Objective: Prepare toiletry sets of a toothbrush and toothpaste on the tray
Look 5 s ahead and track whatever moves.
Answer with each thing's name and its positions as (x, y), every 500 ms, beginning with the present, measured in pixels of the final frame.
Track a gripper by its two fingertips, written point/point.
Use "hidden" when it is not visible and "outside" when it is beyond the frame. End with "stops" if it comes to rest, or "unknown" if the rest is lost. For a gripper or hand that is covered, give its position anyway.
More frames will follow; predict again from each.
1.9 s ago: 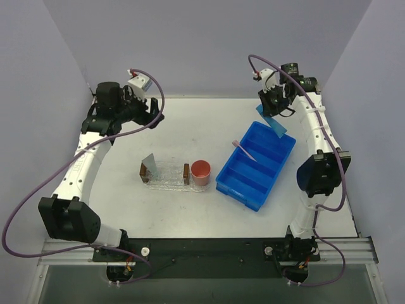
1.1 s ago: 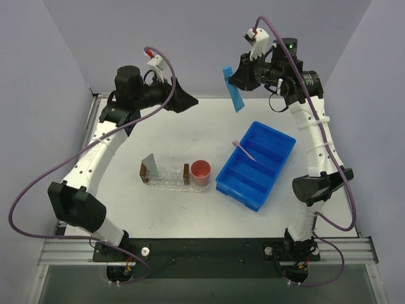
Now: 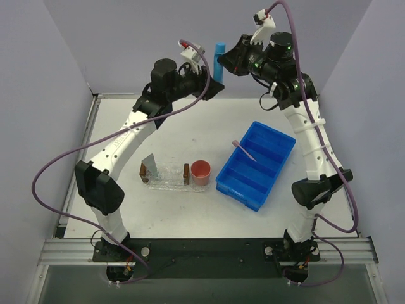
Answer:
blue toothpaste tube: (218, 65) (220, 66) (195, 82) (193, 93) (196, 98) (199, 102) (198, 103) (195, 92) (197, 79) hidden (193, 84)
robot's left gripper: (217, 81)/(224, 85) (219, 83)/(220, 83) (188, 99)/(189, 100) (185, 111)/(186, 112) (187, 113)/(188, 114) (190, 117)/(190, 118) (187, 120)/(187, 121) (175, 109)/(180, 116) (158, 82)/(165, 86) (158, 72)/(167, 73) (168, 70)/(179, 73)
robot's right gripper: (218, 59)/(218, 59) (219, 64)/(227, 62) (225, 98)/(232, 85) (212, 118)/(210, 106) (207, 111)/(203, 102) (201, 109)/(197, 102) (195, 106)/(193, 103) (197, 94)/(196, 91) (200, 75)/(201, 71) (195, 93)/(197, 90) (192, 93)/(195, 92)

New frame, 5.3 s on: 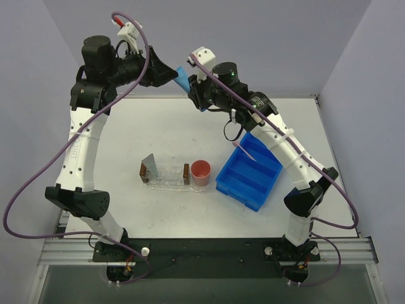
blue toothpaste tube: (189, 87) (188, 89) (185, 92) (185, 94) (180, 104) (169, 120) (167, 139) (162, 147) (161, 154) (161, 157) (161, 158)
robot's left gripper: (165, 71)/(178, 72) (170, 73)/(179, 74) (178, 78)/(180, 79) (178, 80)/(180, 80) (177, 90)/(179, 91) (167, 108)/(168, 109) (168, 128)/(169, 130) (163, 139)/(165, 141) (161, 146)/(163, 147) stops
robot's right gripper: (188, 95)/(191, 93) (184, 96)/(187, 94) (182, 98)/(185, 96) (181, 100)/(185, 96) (182, 105)/(191, 96) (211, 95)/(223, 85) (213, 97)/(226, 88) (214, 101)/(226, 91) (213, 102)/(225, 93) stops

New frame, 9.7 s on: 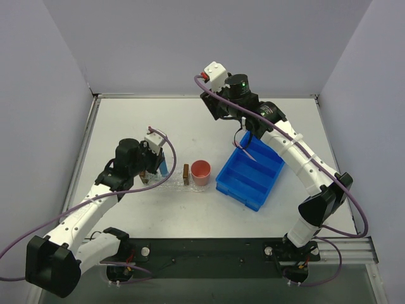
robot's left gripper: (162, 156)/(164, 158) (164, 157)/(166, 158) (164, 159)/(166, 160) (164, 159)/(166, 160) (161, 160)/(167, 164) (158, 154)/(168, 162) (157, 134)/(169, 143) (166, 127)/(177, 137) stops
robot's right gripper: (210, 105)/(221, 96) (209, 105)/(220, 96) (209, 106)/(220, 96) (208, 106)/(219, 97) (209, 108)/(219, 99) (209, 114)/(219, 104) (225, 126)/(235, 118) (248, 143)/(256, 138) (244, 152)/(249, 148) (242, 153)/(246, 149) (241, 152)/(245, 148)

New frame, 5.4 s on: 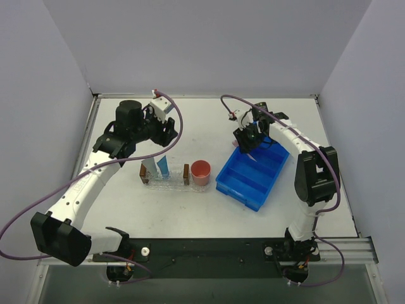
pink toothbrush: (244, 151) (244, 151) (245, 151) (247, 150) (251, 148) (256, 137) (255, 136) (249, 143) (238, 147) (226, 151) (224, 152)
robot's left gripper: (167, 125)/(178, 134) (167, 125)/(178, 134) (167, 125)/(178, 134) (167, 125)/(178, 134) (168, 124)/(179, 133) (169, 116)/(181, 123) (164, 117)/(176, 124) (175, 117)/(184, 126) (196, 119)/(202, 131) (208, 123)/(216, 136) (212, 127)/(218, 136)
robot's right gripper: (241, 152)/(244, 149) (240, 151)/(243, 148) (241, 151)/(243, 149) (242, 149)/(242, 149) (245, 144)/(245, 144) (250, 125)/(250, 125) (252, 126)/(252, 126) (240, 139)/(240, 139) (223, 143)/(224, 143) (216, 146)/(216, 146) (216, 146)/(216, 146)

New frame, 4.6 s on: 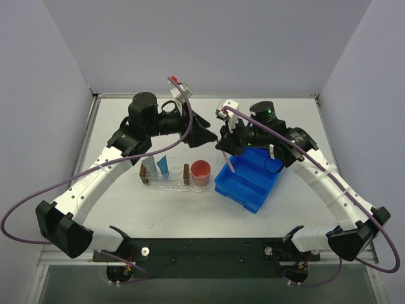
pink toothbrush: (223, 152) (224, 151) (224, 151) (219, 150) (213, 149) (198, 143) (175, 136) (169, 142) (169, 148) (172, 152) (173, 155)
robot's left gripper: (210, 124)/(217, 136) (213, 128)/(219, 137) (216, 131)/(220, 137) (218, 134)/(220, 137) (215, 135)/(217, 138) (197, 132)/(200, 136) (171, 127)/(175, 131) (167, 133)/(171, 137) (169, 140)/(173, 144) (172, 144)/(175, 147) (174, 147)/(177, 150)
robot's right gripper: (215, 147)/(216, 146) (216, 146)/(216, 146) (216, 146)/(216, 145) (216, 145)/(216, 144) (213, 150)/(222, 136) (220, 161)/(228, 146) (236, 158)/(246, 146) stops

